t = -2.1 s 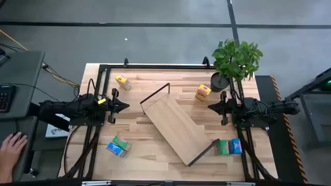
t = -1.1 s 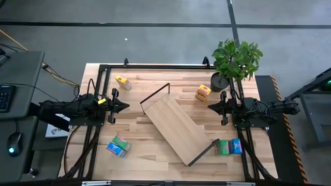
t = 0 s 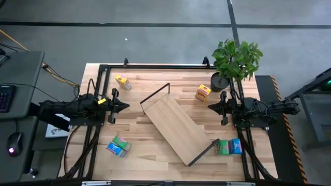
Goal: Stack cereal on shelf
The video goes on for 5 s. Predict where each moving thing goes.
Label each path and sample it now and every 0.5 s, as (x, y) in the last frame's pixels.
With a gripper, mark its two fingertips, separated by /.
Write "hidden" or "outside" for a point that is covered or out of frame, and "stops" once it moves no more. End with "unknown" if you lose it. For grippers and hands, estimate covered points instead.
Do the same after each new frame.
robot's left gripper: (130, 106)/(130, 106) (130, 106)/(130, 106) (130, 106)/(130, 106) (130, 106)/(130, 106) (130, 106)/(130, 106) (125, 98)/(125, 98) (126, 76)/(129, 81) (121, 71)/(130, 75) (122, 74)/(129, 82) (124, 77)/(121, 86) (124, 74)/(120, 83)

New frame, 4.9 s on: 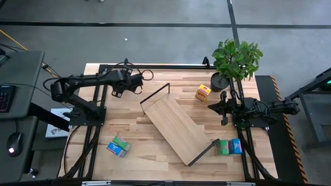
yellow cereal box: hidden (123, 82) (123, 82) (123, 82) (124, 82) hidden hidden (157, 86) (164, 116) hidden hidden
robot's left gripper: (124, 75)/(120, 84) (122, 71)/(119, 80) (125, 74)/(121, 82) (124, 76)/(121, 84) (124, 78)/(121, 84) (121, 73)/(119, 77) (132, 60)/(133, 65) (153, 90)/(154, 96) (156, 112)/(157, 118) (152, 109)/(149, 114) (151, 113)/(147, 116)

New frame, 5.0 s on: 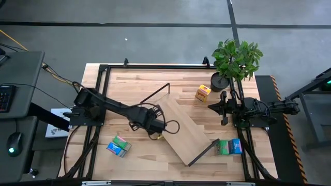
robot's left gripper: (151, 113)/(147, 116) (153, 113)/(148, 116) (155, 112)/(149, 117) (158, 110)/(151, 114) (159, 109)/(152, 114) (159, 105)/(153, 109) (160, 103)/(154, 108) (160, 104)/(153, 109) (159, 102)/(151, 111) (144, 91)/(144, 106) (139, 90)/(139, 105)

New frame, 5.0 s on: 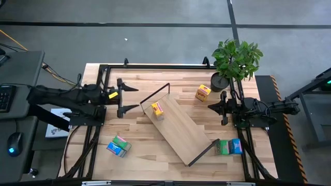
orange-yellow cereal box: (203, 93) (203, 93) (203, 93) hidden hidden hidden hidden hidden (187, 106) hidden hidden
robot's left gripper: (139, 90)/(139, 105) (142, 95)/(141, 109) (141, 94)/(141, 108) (141, 94)/(141, 108) (141, 95)/(141, 108) (141, 94)/(141, 108) (141, 95)/(141, 109) (138, 92)/(137, 106) (133, 91)/(133, 106) stops
robot's right gripper: (208, 106)/(208, 106) (210, 102)/(210, 102) (212, 100)/(212, 100) (192, 100)/(192, 98) (198, 93)/(205, 88) (200, 92)/(207, 87) (200, 97)/(206, 91) (202, 98)/(205, 95) (186, 109)/(188, 105) (174, 110)/(177, 107) (169, 108)/(173, 105)

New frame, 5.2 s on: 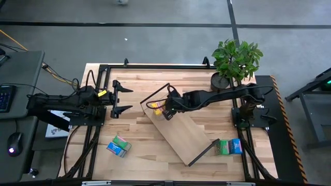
robot's right gripper: (169, 108)/(173, 105) (167, 109)/(173, 105) (164, 108)/(170, 102) (177, 112)/(181, 106) (180, 118)/(180, 118) (175, 114)/(175, 114) (170, 114)/(170, 114) (181, 116)/(181, 116) (189, 114)/(189, 114) (187, 107)/(187, 107) (187, 107)/(187, 107)

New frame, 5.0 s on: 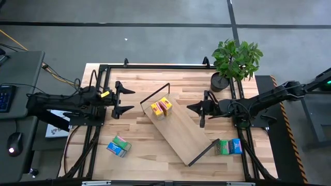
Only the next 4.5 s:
robot's left gripper: (135, 93)/(134, 106) (138, 91)/(138, 105) (141, 92)/(141, 104) (132, 120)/(129, 134) (129, 132)/(124, 145) (129, 136)/(124, 149) (129, 135)/(123, 148) (124, 135)/(118, 148) (125, 133)/(120, 146) (126, 132)/(121, 144)

